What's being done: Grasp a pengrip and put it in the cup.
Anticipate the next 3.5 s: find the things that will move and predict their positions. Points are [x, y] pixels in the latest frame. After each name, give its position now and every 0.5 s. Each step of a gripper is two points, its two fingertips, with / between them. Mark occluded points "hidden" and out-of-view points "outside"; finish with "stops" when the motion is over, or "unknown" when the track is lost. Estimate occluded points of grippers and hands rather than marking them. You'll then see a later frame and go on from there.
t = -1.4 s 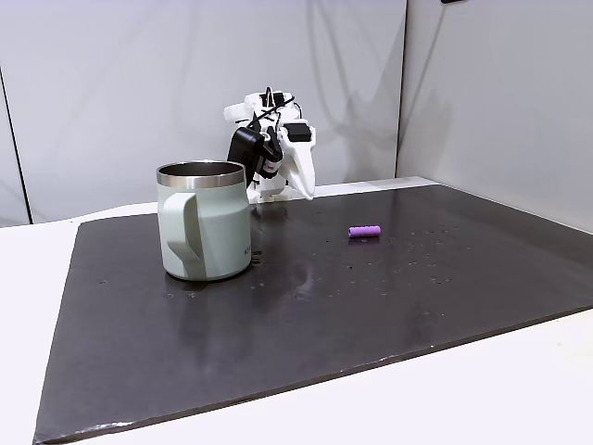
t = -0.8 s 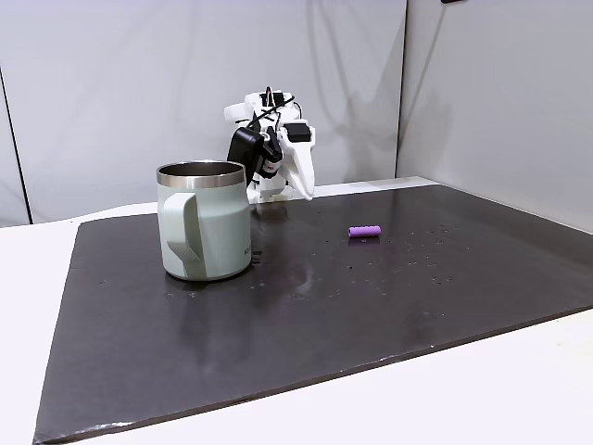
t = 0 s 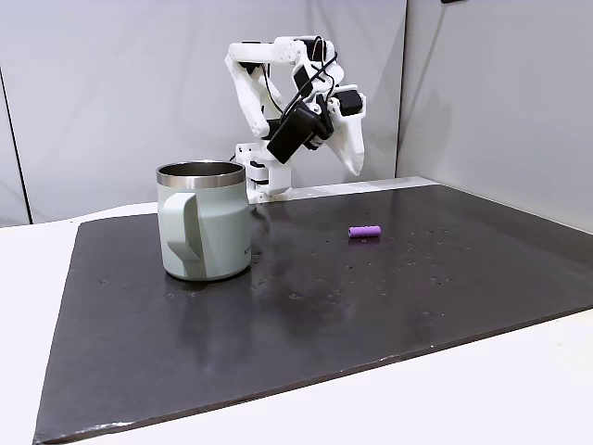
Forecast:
purple pen grip: [364, 232] [364, 232] [364, 232] [360, 228] [336, 188] [294, 157] [241, 132] [209, 118]
white robot gripper: [359, 172]/[356, 175] [375, 189]/[361, 191] [370, 230]/[357, 222] [363, 232]/[358, 228] [339, 191]/[334, 187] [297, 160]/[294, 155] [243, 135]/[243, 130] [211, 121]/[212, 115]

